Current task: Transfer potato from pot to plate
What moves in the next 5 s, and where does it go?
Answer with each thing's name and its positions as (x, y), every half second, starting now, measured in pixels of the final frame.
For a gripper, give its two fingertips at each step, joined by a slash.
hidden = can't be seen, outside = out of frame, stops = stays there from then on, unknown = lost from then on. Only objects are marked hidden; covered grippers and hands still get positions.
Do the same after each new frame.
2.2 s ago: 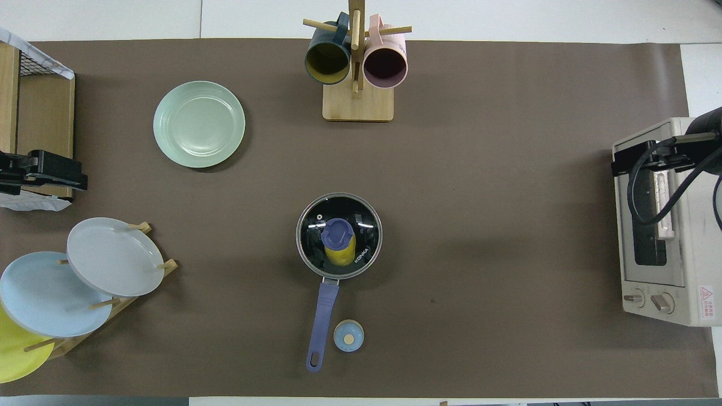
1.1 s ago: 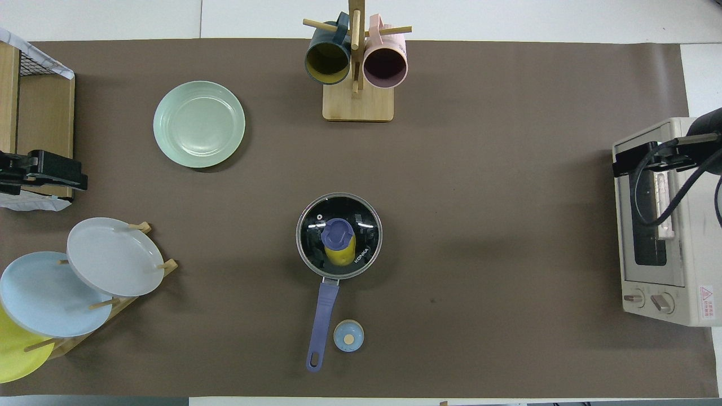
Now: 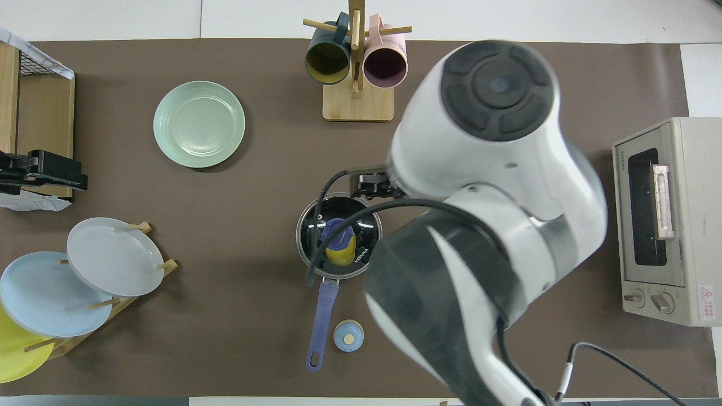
glass lid with blue knob: (338, 235) (338, 235) (338, 235) (338, 235) (338, 234) (338, 234) (399, 202) (483, 193) (513, 204) (510, 216) (510, 217)
robot's left gripper: (80, 181)/(17, 186) (80, 181)/(17, 186) (80, 181)/(17, 186) (80, 181)/(17, 186) (80, 181)/(17, 186) (80, 181)/(17, 186) (80, 181)/(17, 186) (81, 181)/(18, 186) (137, 188)/(77, 186) (271, 228)/(217, 223) (345, 231)/(298, 232)
robot's right gripper: (437, 187)/(380, 190) (357, 231)/(308, 235) (361, 234)/(315, 241) (362, 234)/(317, 241) (357, 234)/(320, 239) (354, 229)/(324, 234) (411, 187)/(380, 194) (513, 183)/(483, 191) (533, 197)/(506, 206) (530, 210)/(504, 218) (544, 204)/(504, 216)

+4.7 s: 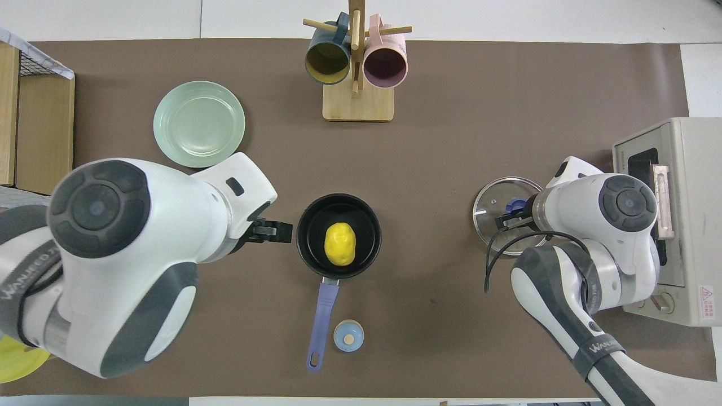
yellow potato: (340, 244) (340, 244) (340, 244) hidden hidden hidden (304, 219) (224, 163) (183, 127) (190, 123) (195, 125)
robot's left gripper: (299, 236)/(247, 233) (350, 228)/(304, 229) (366, 238)/(323, 237) (367, 246)/(326, 245) (365, 243)/(331, 242) (355, 241)/(328, 240) (324, 216)/(293, 219) (216, 153)/(184, 158) (195, 118)/(169, 121) (201, 121)/(176, 122) (204, 120)/(165, 119)
robot's right gripper: (531, 212)/(502, 221) (558, 194)/(514, 206) (635, 179)/(578, 191) (656, 187)/(597, 193) (663, 186)/(604, 191) (677, 180)/(617, 183) (684, 179)/(624, 180) stops

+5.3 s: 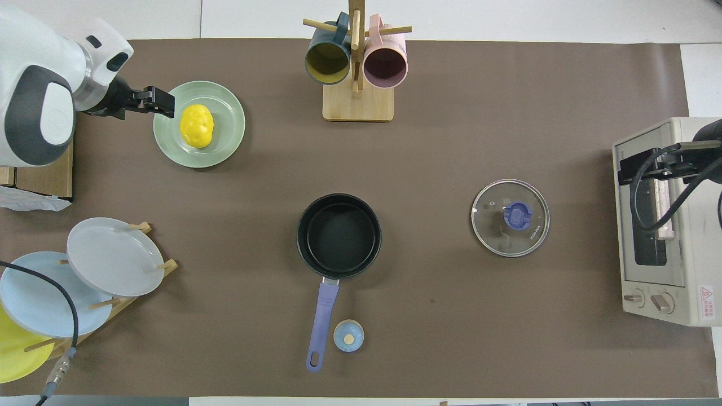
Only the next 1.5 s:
robot's left gripper: (170, 111)/(125, 113) (86, 146)/(25, 152) (98, 202)/(38, 207) (83, 192)/(19, 197)

